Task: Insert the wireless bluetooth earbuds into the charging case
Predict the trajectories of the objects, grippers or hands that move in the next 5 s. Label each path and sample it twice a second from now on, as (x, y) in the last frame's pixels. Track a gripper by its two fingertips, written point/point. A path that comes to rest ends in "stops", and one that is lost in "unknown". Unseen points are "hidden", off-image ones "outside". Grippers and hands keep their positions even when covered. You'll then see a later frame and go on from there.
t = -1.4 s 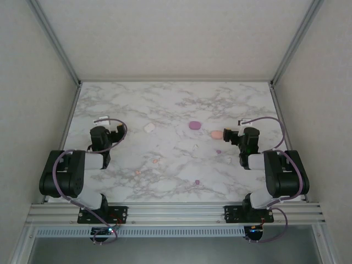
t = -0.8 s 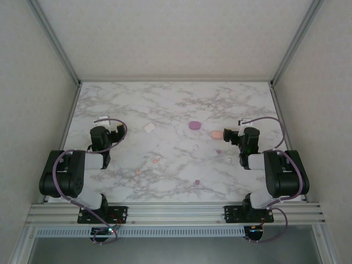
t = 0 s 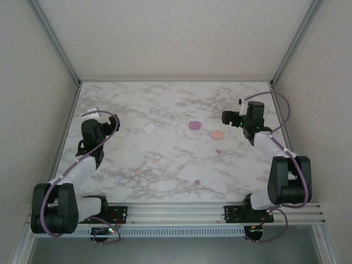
peach charging case: (217, 135) (217, 135) (217, 135) (217, 136) (213, 139) (210, 141) (206, 135) (193, 114) (185, 112) (185, 112) (184, 109)
robot's left gripper: (92, 122)/(111, 116) (98, 119)/(113, 109) (110, 125)/(125, 115) (113, 123)/(128, 115) (114, 122)/(130, 114) (115, 122)/(131, 114) (119, 121)/(133, 113) (155, 107)/(164, 102) (175, 111)/(183, 108) (180, 112)/(184, 111) (177, 107)/(179, 105)
robot's right gripper: (225, 113)/(242, 114) (217, 115)/(229, 118) (213, 124)/(222, 127) (209, 129)/(217, 132) (205, 138)/(214, 138) (206, 142)/(214, 140) (205, 137)/(211, 135) (186, 121)/(191, 115) (180, 119)/(184, 112) (179, 118)/(183, 111) (185, 117)/(191, 108)

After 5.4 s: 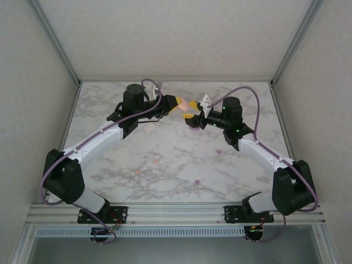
robot's left gripper: (179, 103)/(180, 101) (179, 102)/(181, 100) (180, 102)/(181, 100) (176, 105)/(182, 99) (164, 103)/(173, 113) (174, 107)/(178, 118) (177, 107)/(179, 116) (177, 107)/(179, 114) stops
robot's right gripper: (182, 114)/(188, 105) (181, 110)/(186, 101) (181, 109)/(186, 100) (182, 107)/(186, 100) (183, 109)/(185, 103) (181, 113)/(182, 107) (180, 114)/(181, 108) (181, 114)/(181, 108) (181, 115)/(181, 109) (181, 112)/(182, 104) (181, 102)/(184, 96)

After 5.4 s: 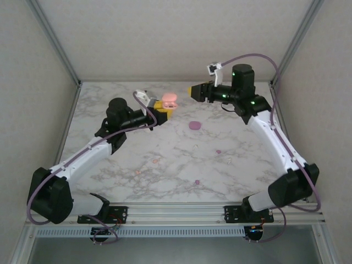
peach charging case: (170, 102) (147, 99) (140, 103) (135, 106) (134, 106) (134, 106) (135, 105) (136, 104) stops
peach earbud: (156, 161) (156, 161) (156, 161) (156, 161) (156, 161) (165, 160) (180, 157) (179, 157) (177, 158) (175, 159) (177, 156)
robot's left gripper: (167, 105)/(171, 109) (138, 102)/(144, 105) (131, 108)/(137, 112) (131, 110)/(137, 114) (131, 109)/(137, 113) (131, 109)/(137, 113) (133, 109)/(139, 113) stops
robot's right gripper: (188, 89)/(194, 87) (181, 115)/(187, 117) (153, 161)/(159, 162) (151, 161)/(157, 162) (151, 160)/(155, 161) (158, 160)/(162, 159) (178, 156)/(183, 156) (173, 156)/(179, 156) (172, 155)/(177, 155) (171, 159)/(176, 157) (173, 160)/(176, 158)

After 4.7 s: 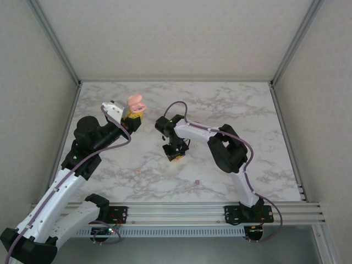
peach charging case: (137, 103) (139, 103) (143, 104) (153, 106) (161, 108) (164, 109) (166, 109) (167, 109) (167, 109) (167, 108) (153, 99)
peach earbud: (176, 159) (178, 153) (180, 143) (179, 125) (178, 111) (176, 111) (173, 111) (172, 113) (172, 114) (171, 113) (158, 103)
robot's left gripper: (133, 107)/(139, 111) (133, 107)/(139, 111) (143, 109)/(149, 112) (154, 109)/(158, 114) (158, 111)/(162, 116) (161, 111)/(164, 117) (164, 111)/(167, 117) (164, 111)/(167, 117) (165, 112)/(168, 117) (164, 111)/(168, 116) (154, 103)/(158, 108)
robot's right gripper: (172, 160)/(176, 158) (173, 159)/(176, 158) (181, 126)/(183, 126) (179, 111)/(179, 112) (178, 106)/(178, 108) (172, 108)/(173, 110) (170, 108)/(171, 109) (170, 109)/(171, 110) (170, 109)/(172, 110) (171, 108)/(174, 109) (183, 105)/(189, 106)

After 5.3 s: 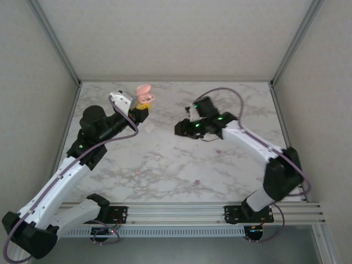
peach charging case: (145, 94) (129, 90) (130, 91) (131, 91) (133, 91) (140, 90) (142, 90) (142, 90) (146, 92) (156, 97) (166, 102)
peach earbud: (150, 98) (135, 94) (136, 96) (137, 96) (139, 95) (145, 94) (148, 94) (148, 94) (151, 96) (160, 101) (167, 104)
peach earbud: (138, 172) (138, 172) (138, 172) hidden hidden (178, 160) (178, 161) (178, 161) (179, 150) (181, 124) (178, 111)
robot's left gripper: (141, 98)/(147, 102) (126, 94)/(133, 98) (126, 96)/(133, 100) (127, 96)/(134, 100) (129, 96)/(136, 100) (137, 94)/(143, 98) (139, 94)/(145, 98) (139, 94)/(145, 98) (139, 95)/(146, 99) (152, 101)/(158, 105) (164, 106)/(168, 111)
robot's right gripper: (174, 133)/(180, 134) (140, 163)/(146, 161) (134, 172)/(139, 167) (133, 174)/(138, 170) (139, 172)/(141, 169) (173, 160)/(177, 159) (173, 158)/(178, 157) (173, 161)/(177, 160) (174, 159)/(176, 158) (179, 115)/(180, 116) (179, 106)/(180, 108)

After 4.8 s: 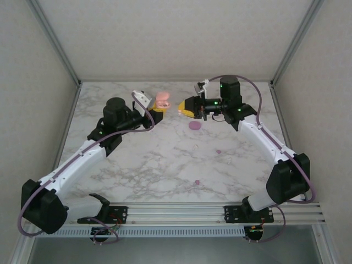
peach charging case: (163, 100) (170, 104) (174, 106) (174, 107) (174, 107) (175, 106) (176, 104) stops
peach earbud: (180, 112) (175, 110) (172, 109) (171, 110) (171, 111) (171, 111) (172, 109) stops
robot's left gripper: (160, 104)/(164, 108) (169, 108)/(173, 113) (172, 109)/(175, 114) (172, 109)/(176, 114) (172, 109)/(176, 114) (172, 108)/(176, 114) (173, 106)/(177, 111) stops
robot's right gripper: (179, 108)/(179, 110) (174, 105)/(175, 106) (172, 105)/(173, 106) (170, 107)/(172, 108) (169, 106)/(172, 107) (170, 105)/(172, 106) (170, 102)/(174, 103) (172, 102)/(176, 104) (172, 103)/(177, 104) (173, 104)/(177, 105) (174, 99)/(178, 100)

